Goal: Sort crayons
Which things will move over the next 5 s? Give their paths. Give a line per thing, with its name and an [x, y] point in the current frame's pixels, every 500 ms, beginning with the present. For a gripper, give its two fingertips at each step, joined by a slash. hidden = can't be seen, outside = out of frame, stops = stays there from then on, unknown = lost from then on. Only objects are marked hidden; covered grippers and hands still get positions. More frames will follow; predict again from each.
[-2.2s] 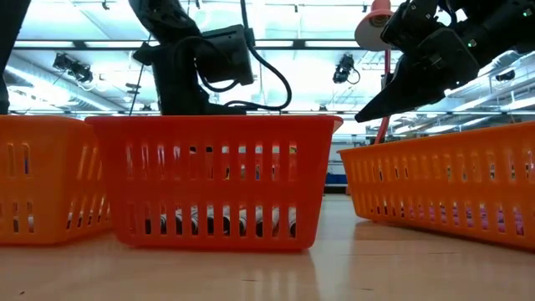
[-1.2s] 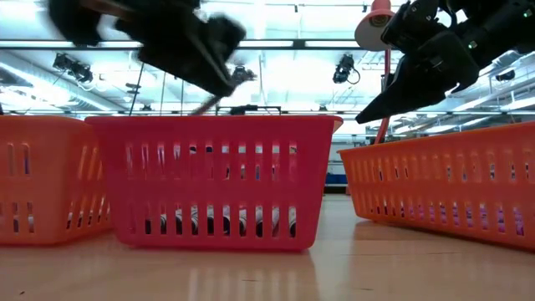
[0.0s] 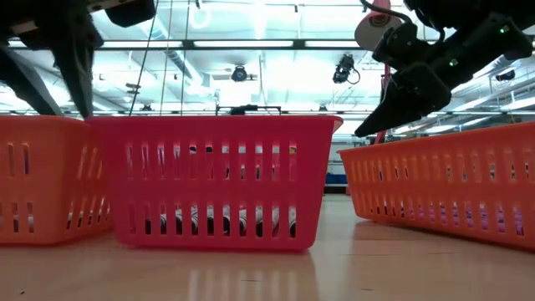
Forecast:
orange crayon: hidden hidden hidden hidden hidden hidden hidden [313, 205] [326, 206] [334, 206] [335, 207]
robot's left gripper: [87, 120]/[66, 128] [198, 94]/[181, 108] [252, 122]/[252, 123] [233, 170]/[237, 168] [223, 183]/[229, 184] [213, 203]/[224, 205] [203, 212]/[207, 214] [183, 184]/[184, 184] [68, 113]/[69, 113] outside [96, 110]/[106, 102]
robot's right gripper: [356, 134]/[356, 133] [363, 141]/[362, 140] [363, 135]/[364, 133] [367, 138]/[366, 135] [365, 141]/[366, 139] [366, 142]/[366, 140] [366, 142]/[366, 140] [367, 143]/[366, 141] [351, 121]/[351, 120] [333, 98]/[333, 99] [336, 94]/[332, 96]

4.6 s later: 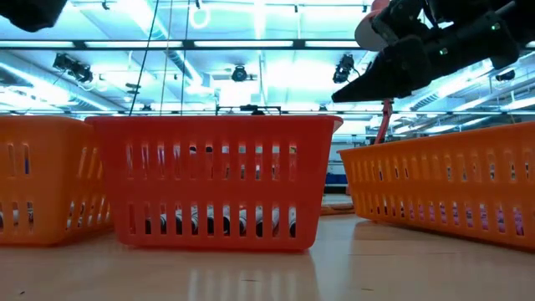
robot's left gripper: outside [139, 114]/[148, 106] [258, 157]/[268, 152] [273, 189]/[282, 190] [274, 194]/[281, 196] [278, 192]/[286, 192] [275, 215]/[282, 215] [274, 204]/[274, 204] [268, 169]/[266, 172] [273, 175]/[272, 180] [272, 198]/[268, 204]
robot's right gripper: [333, 98]/[333, 99] [337, 94]/[333, 96] [346, 114]/[342, 116] [361, 126]/[356, 127] [370, 131]/[365, 131] stops

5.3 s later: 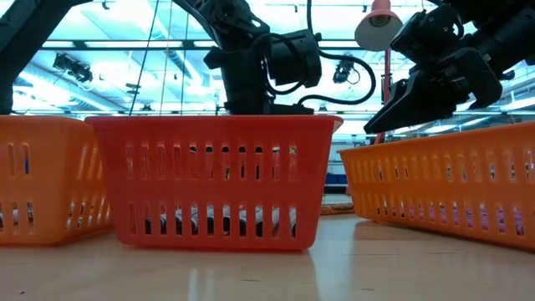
red plastic basket: [214, 181] [214, 181] [214, 181] [214, 181] [214, 181] [214, 181] [214, 181] [214, 181] [201, 180] [196, 180] [196, 180]
orange crayon: [335, 207] [335, 207] [335, 207] [335, 207] [335, 207] [335, 207] [335, 207] [335, 207] [335, 207] [328, 205] [315, 203]
orange crayon: [336, 210] [336, 210] [336, 210] [336, 210] [336, 210] [336, 210] [336, 210] [336, 210] [335, 210] [328, 208] [316, 205]
robot's left gripper: [266, 206]/[263, 210] [256, 202]/[256, 202] [213, 142]/[212, 142] [33, 103]/[12, 102] outside [143, 100]/[134, 102] [294, 122]/[300, 116] [320, 168]/[334, 162] [326, 200]/[341, 196] [311, 207]/[323, 209] [289, 206]/[295, 209]
robot's right gripper: [371, 130]/[366, 130] [371, 130]/[366, 130] [371, 130]/[366, 130] [367, 124]/[363, 125] [363, 116]/[359, 118] [363, 118]/[358, 120] [369, 128]/[365, 127] [377, 120]/[374, 120] stops

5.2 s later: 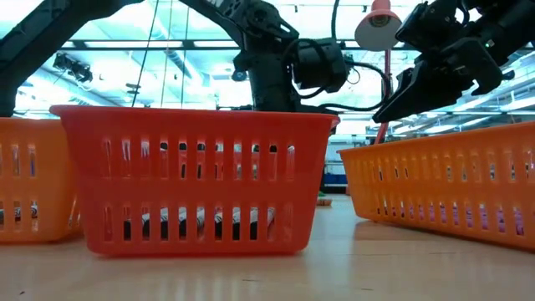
orange crayon: [310, 202] [305, 201] [305, 201] [307, 202] [308, 203] [309, 204] [311, 205] hidden [143, 72] [25, 79] [12, 89]
robot's left gripper: [286, 205]/[292, 207] [287, 203]/[293, 204] [291, 195]/[298, 194] [292, 194]/[298, 194] [292, 198]/[299, 198] [285, 206]/[290, 208] [287, 202]/[287, 202] [285, 118]/[285, 117] [111, 73]/[109, 71] outside outside
robot's right gripper: [379, 119]/[374, 119] [379, 119]/[374, 119] [378, 118]/[374, 118] [379, 118]/[374, 118] [379, 118]/[374, 118] [379, 117]/[374, 118] [379, 117]/[374, 118] [379, 117]/[374, 118] [376, 113]/[372, 115] [372, 106]/[368, 108] [371, 105]/[367, 107]

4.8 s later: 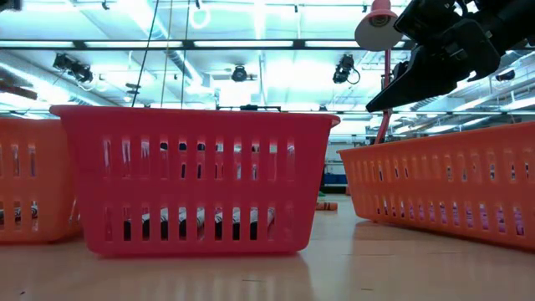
robot's left gripper: outside outside [54, 130]/[61, 125] [211, 138]/[219, 131] [286, 172]/[291, 169] [309, 194]/[312, 193] [292, 214]/[292, 215] [242, 182]/[241, 182] [162, 96]/[161, 95] outside outside

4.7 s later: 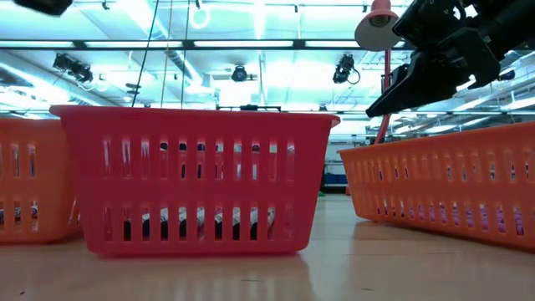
robot's left gripper: outside outside [111, 66]/[86, 72] [172, 10]/[167, 10] [193, 33]/[192, 33] [181, 43]/[181, 43] [154, 46]/[153, 46] [132, 47]/[131, 47] [130, 43]/[129, 42] stops
robot's right gripper: [372, 112]/[368, 113] [372, 112]/[367, 113] [378, 81]/[373, 85] [376, 61]/[374, 68] [382, 73]/[383, 79] [393, 82]/[393, 90] [400, 69]/[401, 76] stops

